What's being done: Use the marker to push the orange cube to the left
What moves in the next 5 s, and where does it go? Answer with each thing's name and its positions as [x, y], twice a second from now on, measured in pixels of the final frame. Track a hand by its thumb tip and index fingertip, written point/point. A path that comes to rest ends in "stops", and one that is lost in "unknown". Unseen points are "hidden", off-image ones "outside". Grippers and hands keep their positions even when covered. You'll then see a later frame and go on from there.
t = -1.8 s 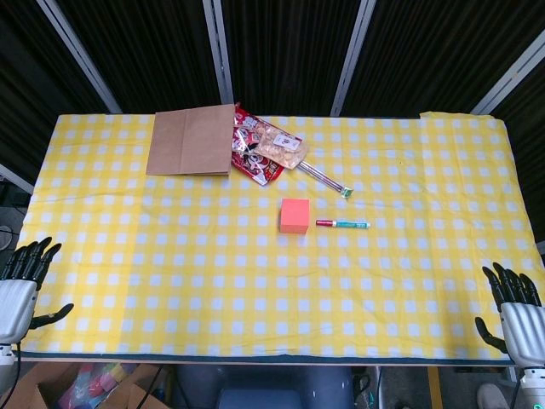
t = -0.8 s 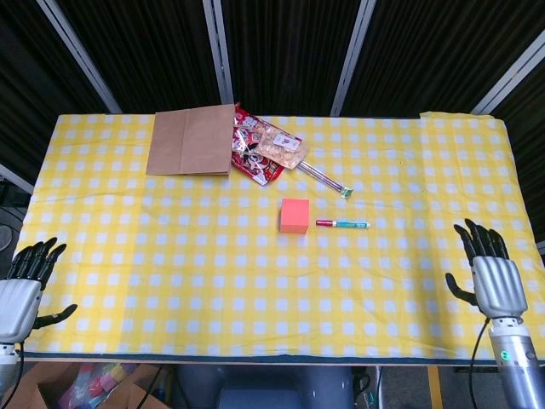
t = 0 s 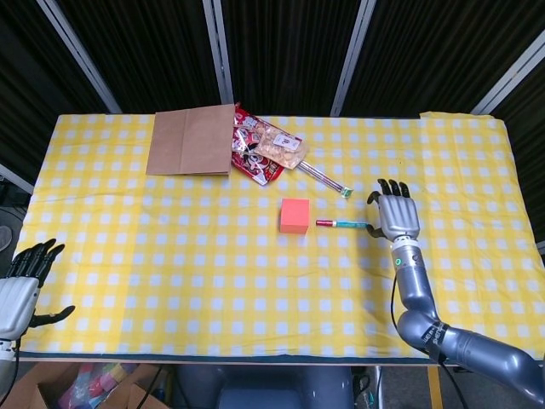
orange cube: [295, 216] [295, 216] [295, 216] [295, 216] [295, 216] [295, 216] [295, 216] [293, 216] [270, 221] [260, 223] [257, 224]
teal marker with red cap: [342, 224] [342, 224] [342, 224] [342, 224] [341, 222] [344, 215] [345, 212] [333, 216] [311, 223] [309, 226] [321, 219]
right robot hand: [368, 225]/[369, 203] [363, 226]/[364, 205] [360, 227]/[362, 209] [360, 228]/[360, 214] [358, 227]/[358, 217] [359, 222]/[361, 214] [361, 219]/[362, 212] [351, 222]/[352, 215] [329, 227]/[329, 220] [326, 229]/[327, 222] [338, 224]/[339, 216]

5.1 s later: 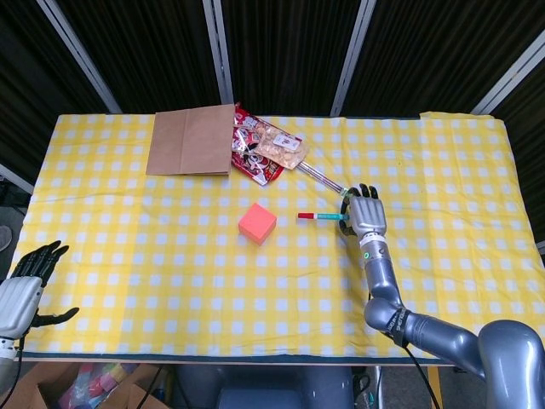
orange cube: [257, 224] [257, 224] [238, 230] [230, 235] [230, 235] [228, 235] [218, 236] [207, 238] stops
teal marker with red cap: [325, 216] [310, 217] [284, 229] [273, 242] [293, 232] [283, 233] [260, 240] [254, 243] [285, 245] [320, 245] [345, 248]
right robot hand: [341, 222]/[343, 213] [327, 222]/[328, 214] [303, 232]/[302, 224] [292, 243]/[291, 235] [311, 235]/[311, 228] [301, 238]/[301, 230] [278, 244]/[278, 237] [272, 246]/[273, 239] [303, 247]/[303, 240] [338, 248]/[338, 240] [364, 249]/[363, 230]

